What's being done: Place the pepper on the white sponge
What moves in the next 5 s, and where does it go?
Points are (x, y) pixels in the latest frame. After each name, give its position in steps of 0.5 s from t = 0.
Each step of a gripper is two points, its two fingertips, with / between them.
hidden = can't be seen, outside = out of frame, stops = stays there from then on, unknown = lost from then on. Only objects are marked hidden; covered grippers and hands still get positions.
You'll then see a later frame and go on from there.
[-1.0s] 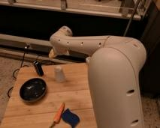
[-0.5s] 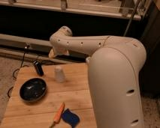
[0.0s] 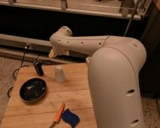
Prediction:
robot's right gripper: (51, 57)/(67, 53) (51, 57)/(67, 53) (51, 57)/(67, 53) (51, 57)/(67, 54) (51, 70)/(67, 65) (47, 92)/(65, 85) (44, 99)/(62, 91) (42, 100)/(60, 92) (42, 103)/(60, 95) (48, 109)/(65, 101) (49, 110)/(67, 104)

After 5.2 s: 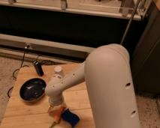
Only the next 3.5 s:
orange carrot-shaped pepper: (58, 115) (57, 116) (57, 116) (55, 113) (60, 110) (66, 113) (69, 117) (70, 118)
robot's right gripper: (49, 110)/(64, 105) (54, 107)/(58, 106) (54, 105)/(56, 104) (51, 103)/(53, 102) (54, 99)/(56, 98) (59, 102)/(61, 100) (62, 107)/(65, 106) (60, 112)/(69, 104)

